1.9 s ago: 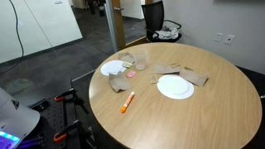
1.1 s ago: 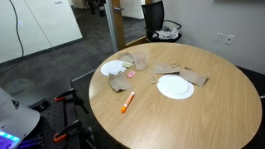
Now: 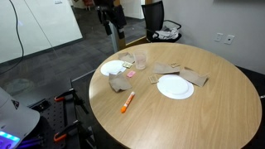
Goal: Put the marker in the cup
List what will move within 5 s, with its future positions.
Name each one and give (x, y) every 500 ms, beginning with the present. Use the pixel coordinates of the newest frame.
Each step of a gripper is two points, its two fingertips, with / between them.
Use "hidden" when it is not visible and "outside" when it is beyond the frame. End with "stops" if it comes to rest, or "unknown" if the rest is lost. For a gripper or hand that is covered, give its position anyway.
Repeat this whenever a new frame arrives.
orange marker: (128, 102) (128, 102) (128, 102) (128, 102) (128, 102) (128, 102) (128, 102) (128, 102) (128, 102) (128, 98) (129, 92)
gripper: (122, 38)/(111, 35) (124, 56)/(110, 51) (134, 70)/(118, 65) (140, 82)/(124, 77) (140, 90)/(125, 84) (141, 93)/(126, 87) (139, 97)/(125, 91) (138, 101)/(124, 94) (135, 102)/(125, 97) (131, 101)/(128, 99) (134, 92)/(132, 90)

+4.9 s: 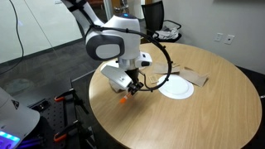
orange marker: (129, 95) (133, 75) (138, 55) (142, 36) (142, 33) (141, 29) (140, 26) hidden hidden hidden hidden
gripper: (133, 94)/(131, 92) (142, 71)/(139, 70) (146, 47)/(143, 46) (146, 35)/(144, 34) (145, 30)/(143, 29) (145, 29)/(143, 28) (143, 21)/(140, 21) (141, 28)/(138, 27) (138, 32)/(135, 31) stops

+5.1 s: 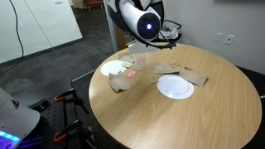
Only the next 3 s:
gripper: (138, 33)/(135, 33) (138, 40)/(135, 40) (140, 45)/(137, 45) (141, 48)/(138, 48) (146, 48)/(135, 48) (144, 34)/(130, 36) (131, 8)/(115, 12)

